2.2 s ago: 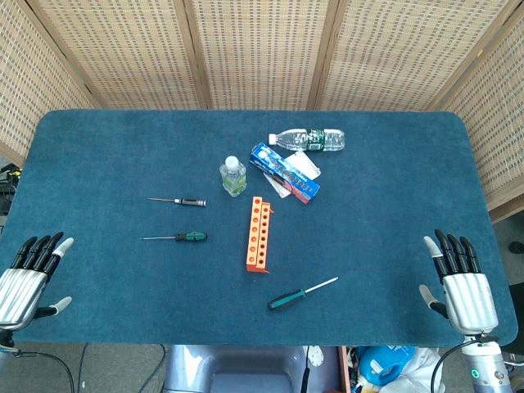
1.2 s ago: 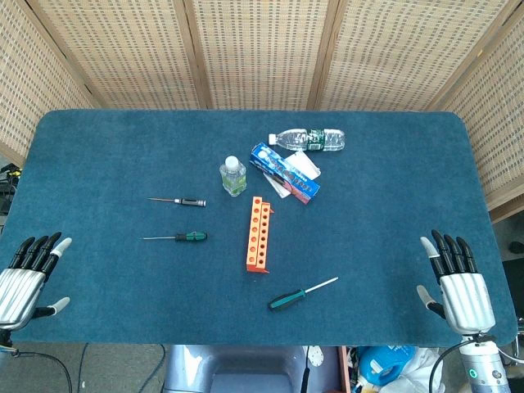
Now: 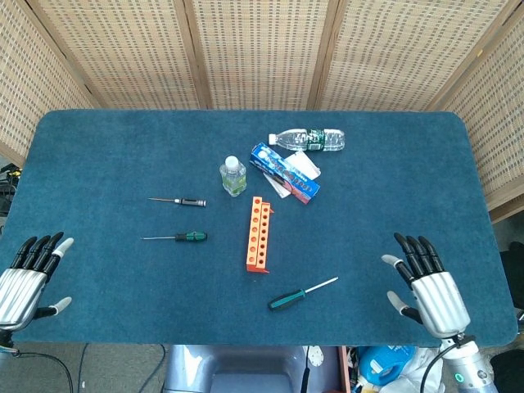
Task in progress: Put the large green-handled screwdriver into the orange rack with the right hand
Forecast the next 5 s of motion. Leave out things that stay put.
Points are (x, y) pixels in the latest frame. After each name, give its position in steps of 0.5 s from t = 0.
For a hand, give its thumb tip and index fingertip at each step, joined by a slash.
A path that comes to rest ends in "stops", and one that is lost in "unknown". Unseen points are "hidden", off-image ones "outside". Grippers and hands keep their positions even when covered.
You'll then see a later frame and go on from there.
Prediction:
large green-handled screwdriver: (300, 294) (300, 294) (300, 294) (300, 294) (300, 294) (300, 294) (300, 294) (301, 294) (307, 279) (314, 249) (311, 232)
right robot hand: (389, 292)/(382, 257) (322, 312)/(306, 281) (290, 311)/(274, 282) (285, 314)/(272, 289) (284, 315)/(272, 293) (284, 315)/(274, 296) (283, 315)/(276, 299) (284, 312)/(278, 297) (290, 295)/(286, 279) (303, 261)/(302, 245) (310, 241)/(309, 225)

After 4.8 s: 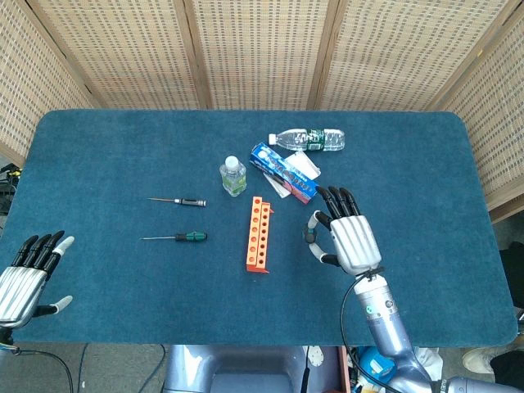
large green-handled screwdriver: (314, 237) (307, 226) (297, 219) (294, 215) (291, 214) (283, 217) (275, 220) (265, 224) (255, 223) stops
right robot hand: (311, 245)/(310, 229) (308, 235)/(306, 218) (302, 230)/(299, 212) (296, 224)/(294, 207) (294, 224)/(291, 206) (286, 227)/(283, 209) (279, 230)/(275, 212) (269, 234)/(265, 215) (260, 233)/(253, 214) stops

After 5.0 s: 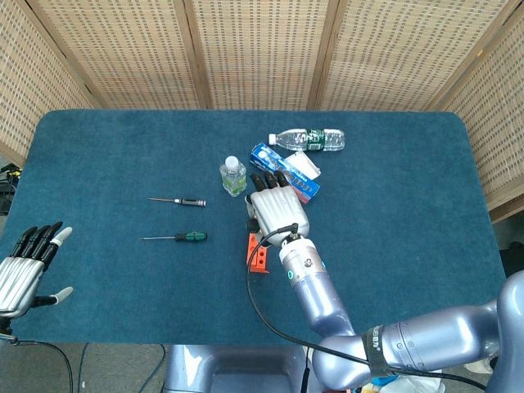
large green-handled screwdriver: (254, 226) (249, 227) (247, 227) (246, 228) (249, 232) (251, 234) stops
right robot hand: (258, 235)/(251, 217) (251, 236)/(246, 218) (247, 236)/(242, 219) (246, 237)/(241, 220) (246, 236)/(238, 211) (249, 237)/(240, 206) (253, 246)/(241, 204) (254, 257)/(240, 209) (237, 256)/(223, 208) (233, 250)/(219, 202) (230, 245)/(217, 197)

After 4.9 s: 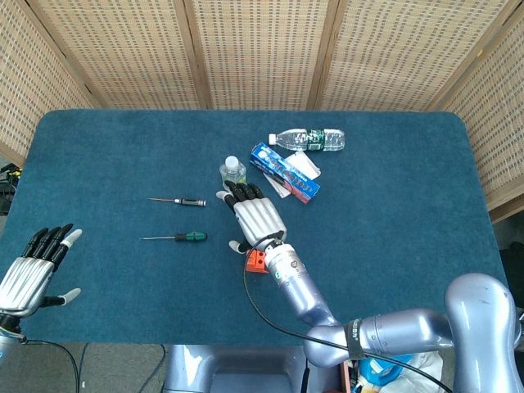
large green-handled screwdriver: (251, 237) (251, 237) (251, 237) (255, 233) (253, 233) (253, 231) (253, 227) (253, 223) stops
right robot hand: (230, 243)/(217, 194) (230, 255)/(216, 206) (237, 251)/(227, 202) (244, 244)/(232, 197) (240, 243)/(229, 196) (241, 242)/(229, 196) (234, 239)/(222, 193) (229, 235)/(217, 189) (233, 232)/(220, 186) (260, 225)/(250, 178) (331, 229)/(326, 180)

